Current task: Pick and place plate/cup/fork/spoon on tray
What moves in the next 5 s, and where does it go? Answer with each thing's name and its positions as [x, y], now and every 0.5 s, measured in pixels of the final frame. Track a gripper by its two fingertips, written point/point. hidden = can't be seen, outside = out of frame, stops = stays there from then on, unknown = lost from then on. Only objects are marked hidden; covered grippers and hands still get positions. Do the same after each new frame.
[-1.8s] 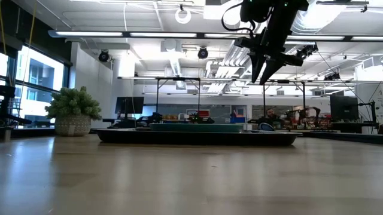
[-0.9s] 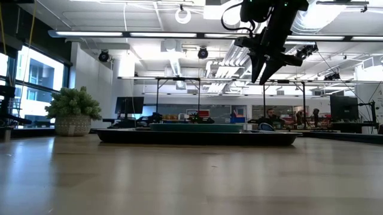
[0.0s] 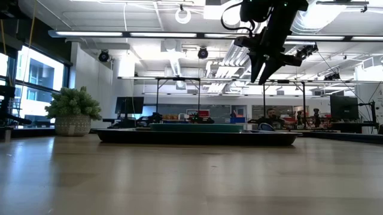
pink faceted plastic cup: hidden hidden [41, 54] [80, 58] [126, 62] [150, 71] [148, 86] [147, 101] [145, 104] [142, 106] [143, 107]
robot's left gripper: outside outside [40, 38]/[39, 38] [96, 56]/[96, 56] [132, 55]/[133, 55] [143, 55]/[143, 55] [140, 77]/[140, 77] [139, 88]/[139, 88] [138, 86]/[138, 86] [136, 94]/[136, 94] [136, 95]/[137, 95]

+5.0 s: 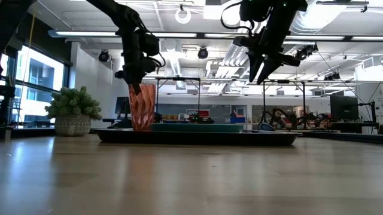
robot's left gripper: [136, 95]/[136, 95] [136, 95]/[138, 94] [136, 95]/[139, 94] [140, 90]/[143, 89] [143, 70]/[146, 69] [150, 53]/[153, 51] [152, 44]/[154, 41] [153, 31]/[154, 27] [154, 25]/[155, 20] stops
robot's right gripper: [252, 82]/[257, 84] [252, 82]/[257, 84] [252, 82]/[257, 84] [252, 82]/[257, 84] [252, 82]/[257, 84] [273, 83]/[279, 84] [301, 68]/[308, 71] [381, 44]/outside outside outside outside

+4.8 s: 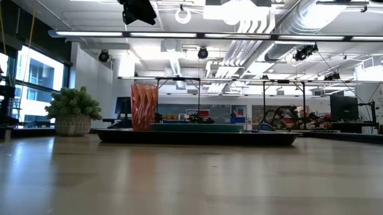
fork with pale pink handle: hidden hidden hidden hidden [338, 97] [295, 81] [267, 84] [262, 73] [263, 97] [267, 121] [266, 130]
robot's left gripper: [155, 24]/[155, 19] [155, 24]/[155, 19] [155, 25]/[155, 20] [155, 25]/[155, 20] [155, 25]/[155, 20] [155, 27]/[156, 22] [150, 37]/[153, 34] [145, 42]/[148, 40] [140, 46]/[143, 45] [136, 48]/[139, 47] [136, 48]/[139, 48]
robot's right gripper: outside outside outside outside [330, 91]/[330, 91] [290, 82]/[291, 82] [263, 79]/[264, 79] [256, 69]/[257, 69] [258, 95]/[258, 95] [262, 119]/[262, 119] [265, 130]/[266, 130]

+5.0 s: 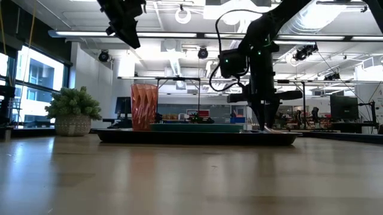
robot's left gripper: [136, 48]/[139, 48] [136, 48]/[139, 48] [136, 48]/[139, 48] [136, 48]/[139, 48] [137, 48]/[139, 48] [137, 48]/[139, 48] [149, 39]/[151, 35] [154, 13]/[155, 6] outside [94, 15]/[88, 6] [87, 40]/[81, 32]
robot's right gripper: [265, 130]/[266, 130] [266, 134]/[266, 134] [264, 135]/[265, 135] [262, 135]/[267, 135] [262, 135]/[267, 135] [257, 117]/[261, 118] [222, 65]/[225, 68] [220, 43]/[222, 46] [208, 21]/[210, 25] outside/[206, 3] outside

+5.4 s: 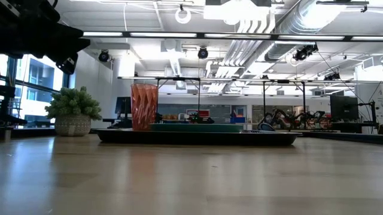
robot's right gripper: outside outside outside/[285, 6] [303, 27]/[301, 33] [302, 51]/[300, 56] stops

